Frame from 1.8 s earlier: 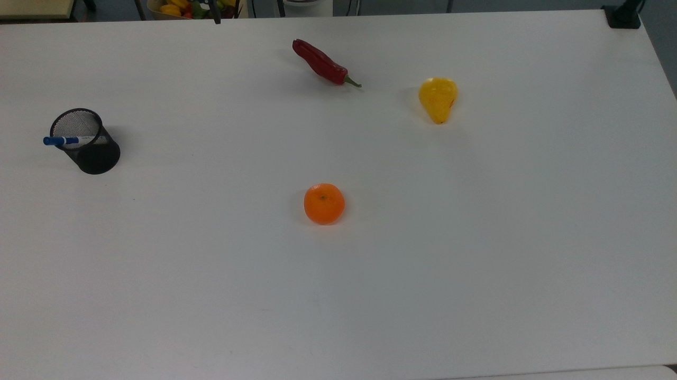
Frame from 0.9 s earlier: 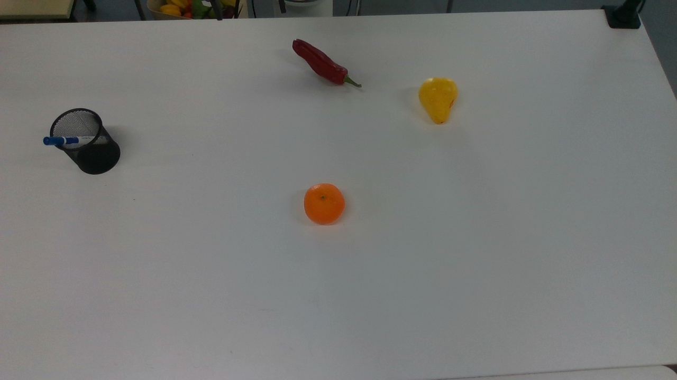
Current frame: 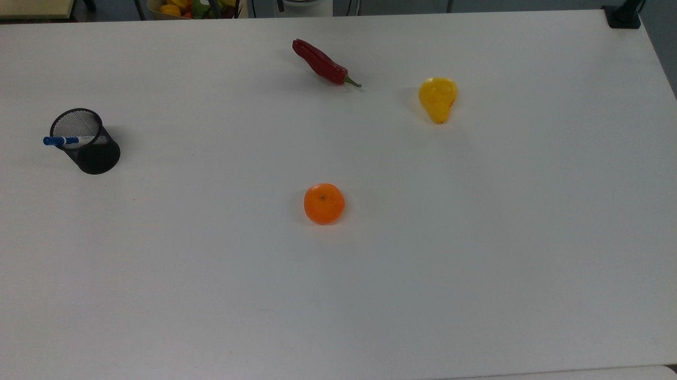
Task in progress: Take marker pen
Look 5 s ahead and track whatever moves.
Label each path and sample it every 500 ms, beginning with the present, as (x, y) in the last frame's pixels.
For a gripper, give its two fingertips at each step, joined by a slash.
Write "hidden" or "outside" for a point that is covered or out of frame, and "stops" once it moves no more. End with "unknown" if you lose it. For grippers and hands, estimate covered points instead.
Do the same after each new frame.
blue and white marker pen: (75, 140) (75, 140) (75, 140) (75, 140) (75, 140) (75, 140) (75, 140) (75, 140) (65, 136) (64, 134) (49, 119)
black mesh pen holder: (86, 141) (86, 141) (86, 141) (86, 141) (86, 141) (86, 141) (86, 141) (86, 141) (72, 135) stops
gripper: (220, 16)/(278, 10) (206, 14)/(265, 9) outside/(192, 1) (71, 46)/(131, 58) (33, 88)/(84, 108) (36, 122)/(81, 142) (41, 129)/(72, 144) (41, 140)/(70, 153) (44, 142)/(60, 150) (47, 144)/(55, 148) (28, 133)/(37, 137)

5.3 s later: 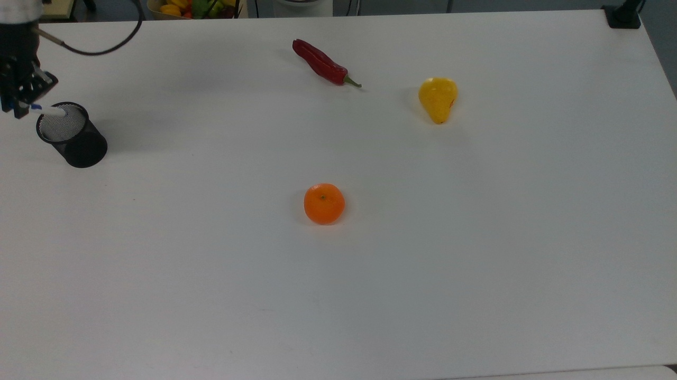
blue and white marker pen: (37, 108) (71, 78) (186, 66) (297, 69) (358, 88) (386, 119) (393, 139) (398, 150) (397, 156) stops
gripper: (12, 113)/(21, 118) (38, 80)/(49, 85) (159, 67)/(170, 69) (291, 84)/(302, 84) (356, 115)/(366, 115) (386, 150)/(395, 150) (392, 174)/(401, 173) (396, 184)/(404, 183) (385, 185)/(414, 185) (376, 182)/(422, 184) (335, 136)/(386, 143)

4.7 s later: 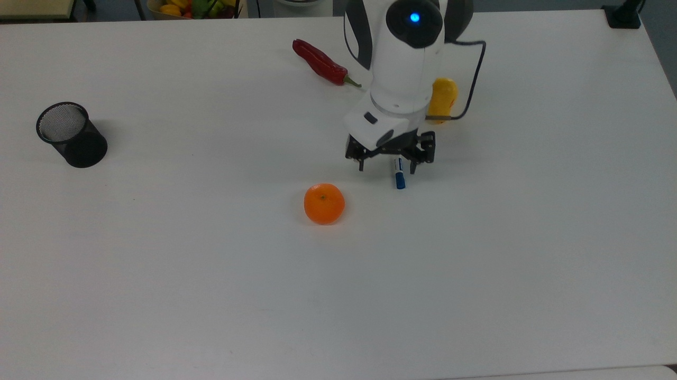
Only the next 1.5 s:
gripper: (365, 170)/(412, 173) (308, 104)/(361, 113) outside outside

